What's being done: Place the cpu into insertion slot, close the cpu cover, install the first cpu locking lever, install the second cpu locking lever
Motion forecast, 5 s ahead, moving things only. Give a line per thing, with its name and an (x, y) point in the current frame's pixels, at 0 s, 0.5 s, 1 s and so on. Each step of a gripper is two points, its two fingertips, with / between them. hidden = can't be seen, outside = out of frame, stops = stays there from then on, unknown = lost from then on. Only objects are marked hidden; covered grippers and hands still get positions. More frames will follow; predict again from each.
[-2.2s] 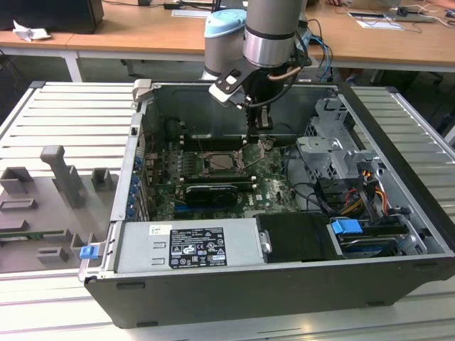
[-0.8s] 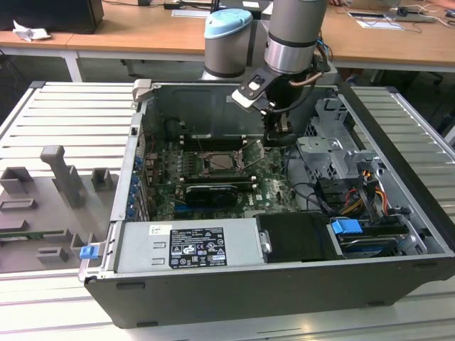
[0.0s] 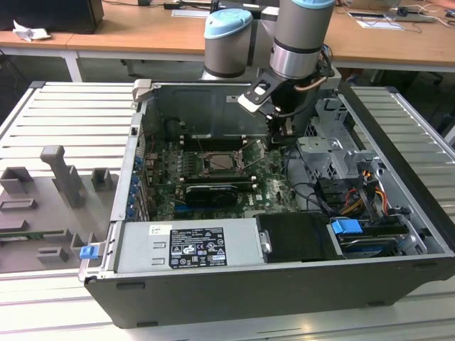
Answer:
metal CPU socket cover: (251, 155) (250, 154) (248, 153) (246, 152) (245, 152) (242, 151) (238, 151) (234, 151) (230, 153) (226, 157) (224, 159)
gripper: (273, 150)/(273, 150) (270, 151)/(270, 150) (266, 150)/(266, 150) (261, 151)/(261, 150) (257, 151)/(257, 151) (251, 151)/(251, 151) (246, 152)/(246, 151) (239, 154)/(239, 154) (229, 159)/(229, 159) (226, 161)/(226, 160) (224, 161)/(224, 161)

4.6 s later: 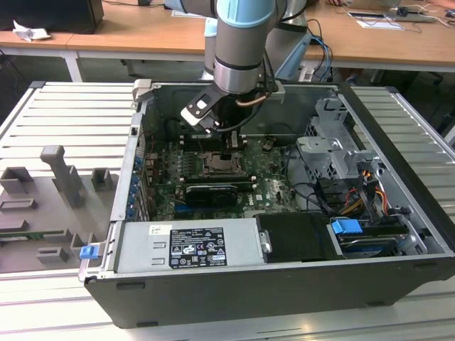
gripper: (226, 161)/(226, 160) (223, 161)/(223, 161) (218, 164)/(218, 163) (215, 166)/(214, 166) (220, 164)/(220, 164) (223, 164)/(223, 163) (223, 163)/(223, 163) (223, 163)/(223, 163) stops

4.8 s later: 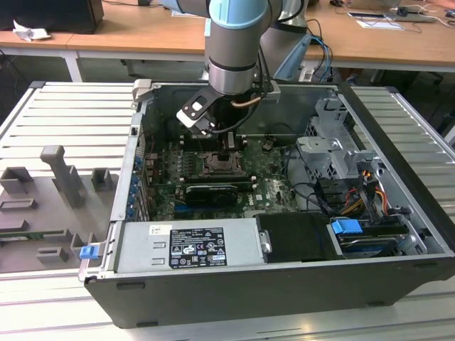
gripper: (224, 161)/(224, 161) (224, 155)/(224, 155) (225, 149)/(225, 149) (225, 143)/(225, 143) stops

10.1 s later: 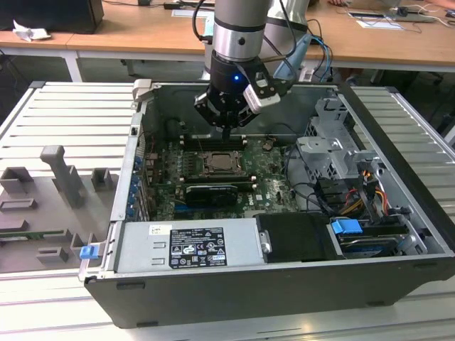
thin metal CPU locking lever: (199, 142) (199, 142) (199, 142) (199, 142) (199, 142) (201, 141) (202, 141) (205, 141) (216, 145) stops
gripper: (225, 143)/(225, 143) (205, 144)/(204, 144) (196, 145)/(196, 145) (192, 144)/(192, 144) (191, 144)/(191, 144) (190, 140)/(190, 140) (190, 137)/(190, 137) (200, 137)/(200, 137) (211, 137)/(211, 137) stops

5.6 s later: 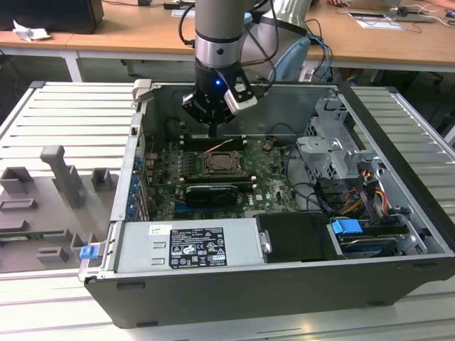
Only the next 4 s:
gripper: (213, 137)/(213, 137) (216, 139)/(216, 139) (221, 140)/(221, 140) (222, 142)/(221, 142) (224, 142)/(224, 142) (226, 145)/(226, 145) (226, 146)/(226, 146) stops

